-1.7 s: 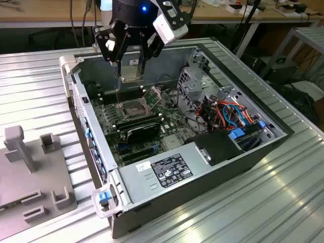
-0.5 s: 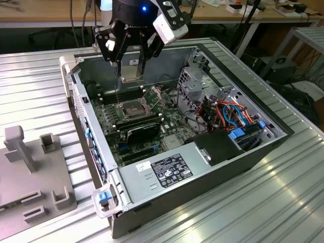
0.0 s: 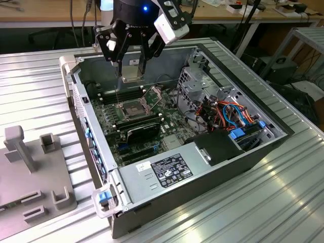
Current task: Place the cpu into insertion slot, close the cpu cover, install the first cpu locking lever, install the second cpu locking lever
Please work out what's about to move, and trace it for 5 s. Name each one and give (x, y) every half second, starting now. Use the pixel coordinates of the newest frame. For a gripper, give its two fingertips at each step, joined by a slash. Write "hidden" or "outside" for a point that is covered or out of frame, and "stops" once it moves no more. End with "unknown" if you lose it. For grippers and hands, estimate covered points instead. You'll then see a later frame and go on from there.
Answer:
gripper: (141, 72)/(121, 74) (144, 71)/(124, 73) (144, 72)/(125, 73) (144, 73)/(125, 74) (146, 73)/(126, 73) (146, 74)/(126, 74) stops

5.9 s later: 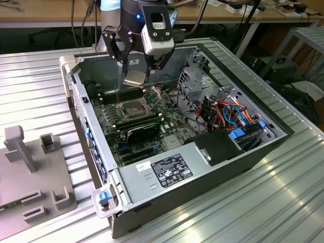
silver square CPU: (135, 78) (134, 78) (133, 78) (133, 79) (132, 81) (132, 82) (132, 83) (131, 84) stops
gripper: (146, 79)/(127, 75) (145, 80)/(127, 75) (145, 79)/(126, 75) (144, 81)/(126, 75) (144, 83)/(127, 76) (144, 85)/(127, 77) (143, 86)/(128, 78) (143, 88)/(129, 79) stops

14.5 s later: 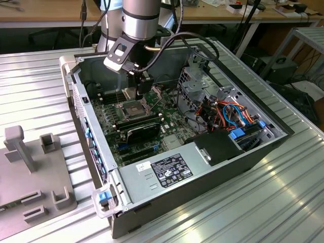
silver square CPU: (132, 93) (132, 95) (133, 97) (134, 99) (134, 101) (134, 101) (134, 103) (134, 104) stops
gripper: (139, 97)/(133, 87) (139, 99)/(133, 88) (140, 100)/(133, 90) (140, 104)/(134, 94) (140, 105)/(134, 95) (140, 105)/(134, 95) (140, 106)/(134, 96) (140, 107)/(134, 97) stops

